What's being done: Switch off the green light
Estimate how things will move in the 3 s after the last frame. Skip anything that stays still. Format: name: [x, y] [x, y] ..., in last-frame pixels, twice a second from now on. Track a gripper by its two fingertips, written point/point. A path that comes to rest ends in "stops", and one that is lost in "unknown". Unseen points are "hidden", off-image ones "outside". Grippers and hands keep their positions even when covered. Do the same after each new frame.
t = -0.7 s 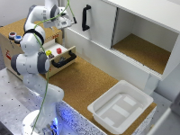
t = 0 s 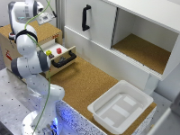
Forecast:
gripper: [40, 22]/[30, 26] [28, 24]/[18, 29] [26, 27]/[17, 32] [25, 32]/[21, 34] [24, 34]/[24, 34] [23, 36]/[23, 36] [24, 37]/[24, 37]

